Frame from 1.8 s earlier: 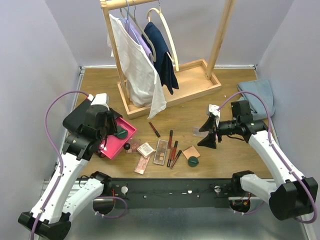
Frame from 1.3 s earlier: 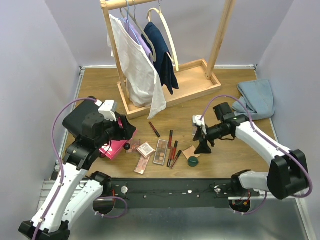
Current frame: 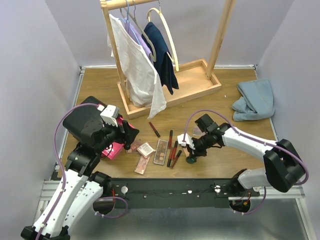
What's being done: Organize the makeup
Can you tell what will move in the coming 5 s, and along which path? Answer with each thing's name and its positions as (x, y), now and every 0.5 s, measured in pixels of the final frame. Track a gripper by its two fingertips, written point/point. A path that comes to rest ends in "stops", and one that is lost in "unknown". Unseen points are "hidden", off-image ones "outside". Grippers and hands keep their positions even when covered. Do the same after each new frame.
dark green round compact: (191, 160) (190, 154) (188, 148) (187, 144) (187, 145) (176, 141) (148, 129) (133, 125) (123, 128) (118, 130) (117, 131)
robot's left gripper: (126, 126)/(139, 130) (137, 128)/(147, 131) (161, 140)/(168, 143) (175, 145)/(182, 148) (186, 144)/(186, 144) (173, 142)/(173, 142) (145, 132)/(145, 132) (131, 126)/(131, 126) (122, 130)/(122, 130) (115, 133)/(117, 132) (109, 133)/(116, 130)
robot's right gripper: (189, 157)/(189, 157) (185, 145)/(185, 145) (187, 140)/(187, 140) (187, 141)/(187, 141) (188, 141)/(188, 141) (190, 146)/(189, 131) (190, 141)/(191, 127) stops

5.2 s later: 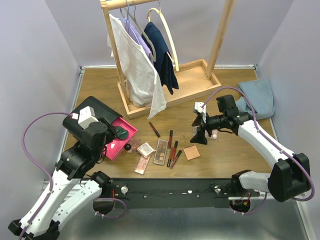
large pink drawer with black knob: (115, 138) (115, 138) (115, 138) (115, 138) (112, 138) (109, 137) stops
robot's left gripper: (107, 130)/(114, 126) (133, 135)/(135, 135) (145, 154)/(146, 154) (143, 156)/(147, 157) (132, 145)/(145, 148) (120, 132)/(136, 132) (117, 126)/(133, 126) (117, 123)/(133, 123) (119, 120)/(136, 121) (114, 120)/(132, 121) (110, 121)/(128, 122)
robot's right gripper: (190, 141)/(192, 126) (190, 141)/(192, 126) (190, 141)/(192, 126) (190, 141)/(192, 126) (191, 140)/(192, 126) (191, 140)/(192, 126) (191, 140)/(192, 126) (191, 140)/(192, 126) (191, 140)/(193, 125) (190, 138)/(191, 123) (174, 141)/(173, 126)

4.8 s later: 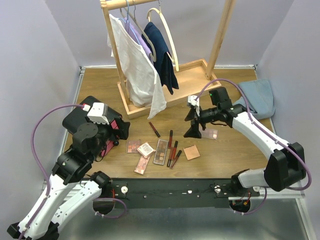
pink drawer with black knob: (107, 132) (107, 132) (107, 132) (107, 132) (107, 132) (107, 132) (107, 130) (111, 131) (119, 133) stops
robot's left gripper: (111, 120)/(129, 122) (109, 122)/(126, 122) (106, 125)/(124, 125) (103, 128)/(120, 127) (102, 129)/(118, 127) (103, 131)/(118, 128) (104, 131)/(119, 129) (104, 131)/(120, 129) (105, 131)/(121, 128) (112, 131)/(128, 131) (124, 131)/(139, 133)
robot's right gripper: (183, 136)/(184, 121) (162, 147)/(161, 134) (134, 152)/(138, 141) (118, 145)/(124, 143) (111, 141)/(116, 143) (110, 140)/(114, 142) (110, 135)/(115, 138) (113, 135)/(116, 137) (126, 136)/(131, 139) (132, 136)/(139, 134) (160, 160)/(160, 149)

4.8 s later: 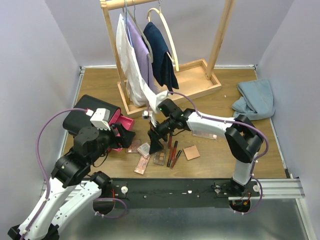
dark red lip gloss tube: (154, 130) (154, 130) (154, 130) (154, 130) hidden hidden hidden hidden (157, 127) (153, 131) (147, 133)
white shirt: (135, 69) (138, 69) (141, 70) stops
robot's left gripper: (119, 131)/(135, 132) (132, 135)/(145, 138) (138, 138)/(152, 141) (145, 137)/(159, 140) (150, 130)/(161, 131) (154, 127)/(160, 126) (152, 129)/(157, 128) (154, 128)/(157, 127) (154, 123)/(155, 123) (153, 130)/(154, 130) (147, 135)/(149, 136)
robot's right gripper: (150, 154)/(151, 144) (175, 156)/(174, 142) (192, 157)/(193, 142) (208, 145)/(214, 131) (201, 128)/(212, 117) (195, 126)/(203, 117) (194, 129)/(202, 119) stops

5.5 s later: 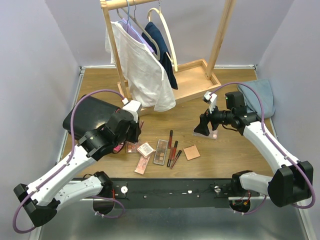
robot's left gripper: (139, 131)/(140, 131) (128, 127)/(129, 127) (122, 125)/(123, 126) (121, 124)/(125, 125) (118, 122)/(128, 125) (117, 121)/(134, 125) stops
robot's right gripper: (194, 130)/(201, 120) (194, 130)/(201, 120) (194, 131)/(201, 121) (194, 131)/(201, 121) (194, 132)/(200, 122) (195, 147)/(195, 132) (192, 160)/(186, 145) (185, 160)/(179, 149) (181, 161)/(176, 153) (180, 161)/(177, 155) (181, 159)/(180, 157)

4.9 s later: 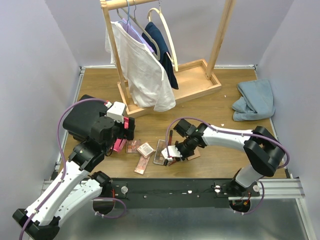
reddish brown lip gloss tube: (176, 160) (179, 160) (179, 159) (179, 159) hidden hidden hidden hidden (148, 134) hidden hidden
robot's left gripper: (116, 120)/(134, 125) (133, 123)/(148, 131) (158, 145)/(168, 150) (170, 154)/(180, 159) (174, 156)/(184, 161) (177, 158)/(183, 161) (180, 159)/(180, 160) (168, 155)/(169, 156) (147, 138)/(148, 139) (127, 127)/(129, 128) (124, 125)/(126, 126)
robot's right gripper: (181, 159)/(179, 157) (183, 159)/(182, 157) (183, 158)/(182, 156) (184, 158)/(183, 156) (183, 157)/(182, 155) (183, 154)/(183, 152) (183, 156)/(183, 154) (187, 158)/(183, 141) (189, 154)/(185, 138) stops

